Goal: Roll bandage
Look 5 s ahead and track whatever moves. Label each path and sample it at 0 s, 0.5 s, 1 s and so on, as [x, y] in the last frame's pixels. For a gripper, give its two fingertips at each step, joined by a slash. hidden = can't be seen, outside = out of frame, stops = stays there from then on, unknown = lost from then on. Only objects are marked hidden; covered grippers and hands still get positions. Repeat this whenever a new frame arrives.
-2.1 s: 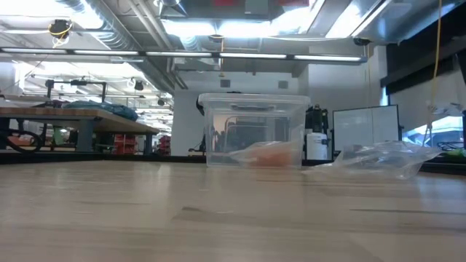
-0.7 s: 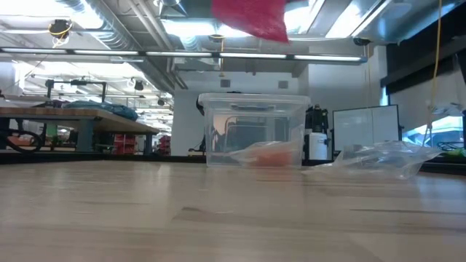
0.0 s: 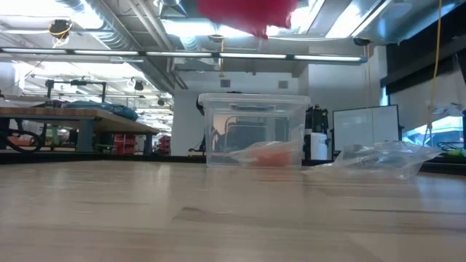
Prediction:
red bandage: [246, 12] [275, 3] [275, 3] [278, 3] [285, 1] [293, 2] [290, 4] [258, 7] hidden hidden hidden
robot's right gripper: outside outside outside/[324, 26] outside/[295, 1] outside [295, 12]/[294, 14] outside outside/[310, 11] outside outside outside

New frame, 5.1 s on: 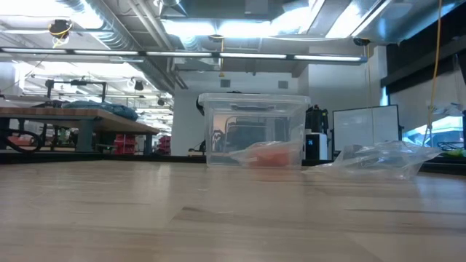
red bandage: hidden hidden [257, 20] [257, 37] [247, 77] [248, 86] [252, 89] [257, 88] [264, 84] [296, 90] [377, 113]
robot's right gripper: outside outside [262, 21]/[264, 25] outside/[291, 1] outside outside outside/[286, 3] outside outside outside outside

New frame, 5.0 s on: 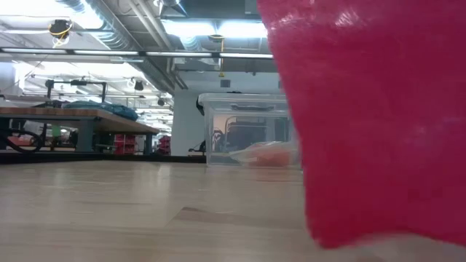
red bandage: [377, 113] [446, 7] hidden hidden hidden [237, 7] hidden [249, 2] [266, 10] [276, 8] [281, 4]
robot's right gripper: outside outside outside outside outside outside/[235, 14] outside outside outside outside outside

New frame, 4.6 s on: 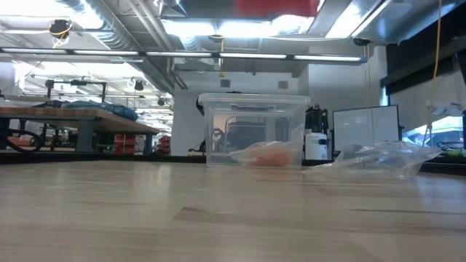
red bandage: [277, 7] [282, 4] [277, 5] [267, 4] hidden [264, 10] [284, 8] [282, 71] [333, 92] [349, 85] [315, 82]
robot's right gripper: outside outside outside outside outside outside outside outside outside outside/[405, 3] outside

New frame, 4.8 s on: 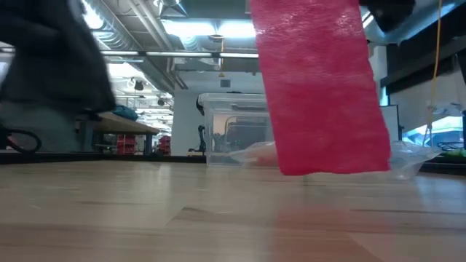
red bandage: [321, 86] [305, 77] [289, 68] [298, 61] [321, 56] [325, 54] [320, 53] hidden hidden hidden hidden

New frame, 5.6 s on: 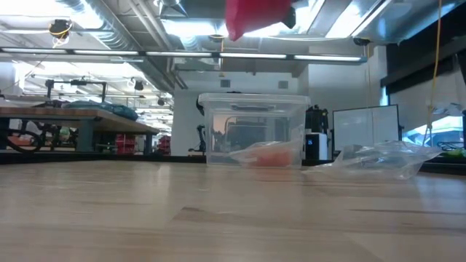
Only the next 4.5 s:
red bandage: [256, 15] [273, 16] [298, 14] [311, 13] [307, 15] [285, 59] [256, 63] [256, 46] [280, 37] [298, 28]
robot's right gripper: [244, 22]/[249, 33] [240, 32]/[252, 44] [270, 15]/[277, 34] [257, 9]/[266, 27] [263, 7]/[273, 21] [289, 25]/[298, 31] outside outside/[327, 11] outside/[288, 21] [288, 2]/[287, 4]

